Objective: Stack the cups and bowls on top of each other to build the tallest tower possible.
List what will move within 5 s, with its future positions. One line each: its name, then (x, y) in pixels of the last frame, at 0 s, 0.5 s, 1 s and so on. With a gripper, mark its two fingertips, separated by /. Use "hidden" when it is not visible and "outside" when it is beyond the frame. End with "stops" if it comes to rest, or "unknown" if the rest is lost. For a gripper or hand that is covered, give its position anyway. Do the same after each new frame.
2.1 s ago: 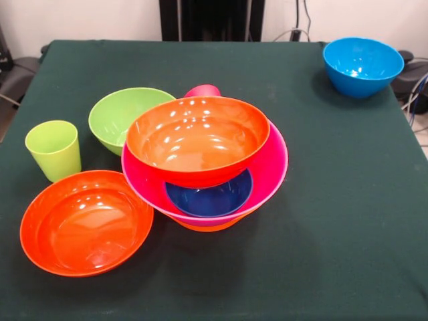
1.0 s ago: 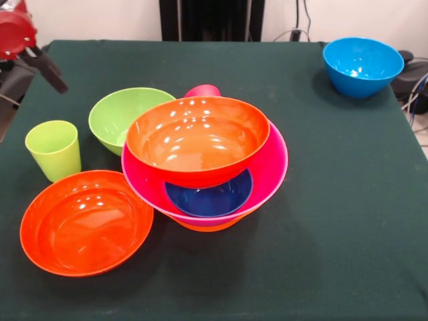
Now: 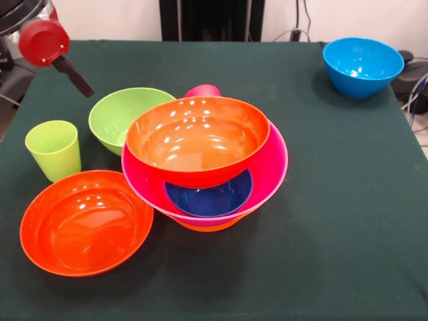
gripper: (87, 94)/(78, 82) (84, 113)/(72, 99) (79, 114)/(67, 99) (47, 100)/(38, 84) (27, 106)/(19, 90) (24, 114)/(16, 98) outside outside (26, 122)/(23, 108) (63, 122)/(58, 108) (80, 124)/(74, 111)

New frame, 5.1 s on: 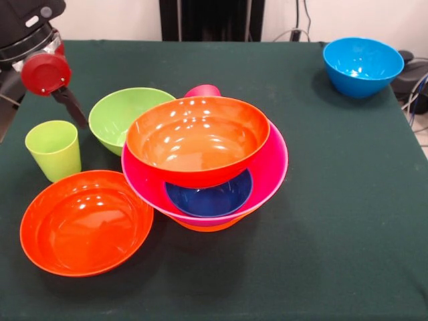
gripper: (82, 125)/(76, 112) (90, 130)/(84, 117) (91, 132)/(84, 119) (74, 136)/(66, 122) (56, 130)/(48, 116) (48, 127)/(41, 113) (34, 131)/(27, 117) (32, 143)/(26, 129) (46, 151)/(40, 136) (54, 154)/(47, 140) (51, 159)/(44, 144)

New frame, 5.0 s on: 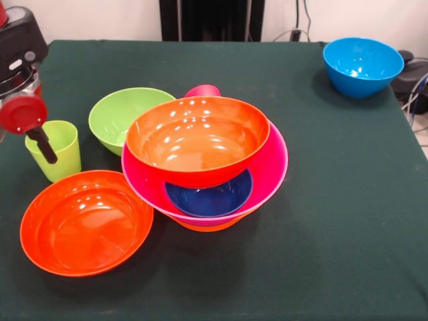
light green cup: (55, 150) (54, 151) (49, 154) (31, 162) (31, 163) (25, 154) (2, 112) hidden hidden (10, 42) (44, 23)
gripper: (50, 160)/(44, 146) (48, 176)/(43, 161) (47, 174)/(46, 171) (36, 169)/(36, 169) (36, 171)/(36, 171) (32, 163)/(32, 163) outside outside outside (14, 34)/(14, 34) (62, 10)/(62, 10)

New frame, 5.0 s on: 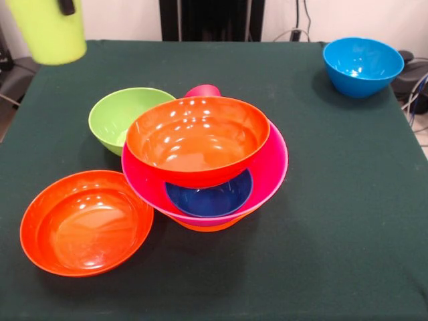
light green cup: (47, 21) (81, 25) (81, 37) (94, 49) (116, 70) (127, 80) (129, 84) (138, 86) (148, 87) (150, 88) (157, 92)
gripper: (68, 8)/(68, 8) (103, 14)/(103, 14) (100, 26)/(100, 26) (115, 40)/(115, 40) (146, 69)/(146, 69) (149, 74)/(149, 74) (151, 77)/(151, 77) (161, 77)/(161, 77) (172, 79)/(172, 79) (173, 79)/(173, 79) (181, 88)/(181, 88)

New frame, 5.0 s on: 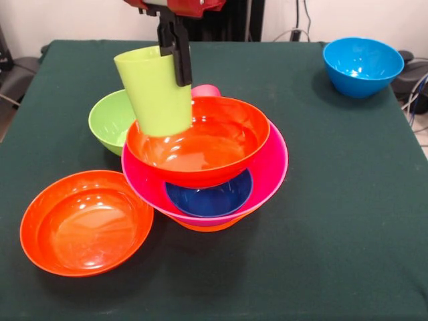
light green cup: (156, 90) (179, 97) (199, 92) (181, 87) (164, 84) (157, 86) (153, 83) (151, 79) (150, 76) (162, 77) (173, 79)
gripper: (179, 83)/(179, 83) (202, 99)/(202, 99) (236, 100)/(236, 100) (201, 94)/(201, 94) (184, 94)/(184, 94) (180, 96)/(180, 96) (177, 91)/(177, 91) (176, 89)/(176, 89) (170, 85)/(170, 85) (186, 86)/(186, 86) (198, 88)/(198, 88)

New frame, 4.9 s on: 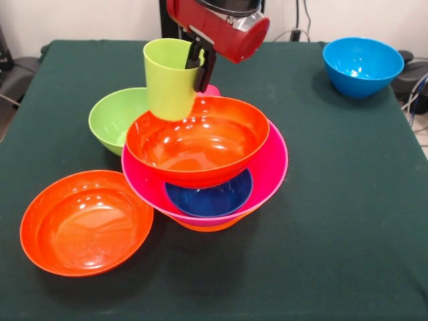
light green cup: (173, 79) (177, 79) (177, 80) (176, 83) (177, 92) (181, 100) (183, 103) (186, 104) (187, 104) (184, 108) (181, 116)
gripper: (197, 88)/(197, 88) (201, 88)/(201, 88) (200, 87)/(200, 87) (199, 88)/(199, 88) (201, 105)/(201, 105) (208, 115)/(208, 115) (208, 113)/(208, 113) (212, 114)/(212, 114) (212, 114)/(212, 114) (208, 119)/(208, 119) (203, 126)/(203, 126)

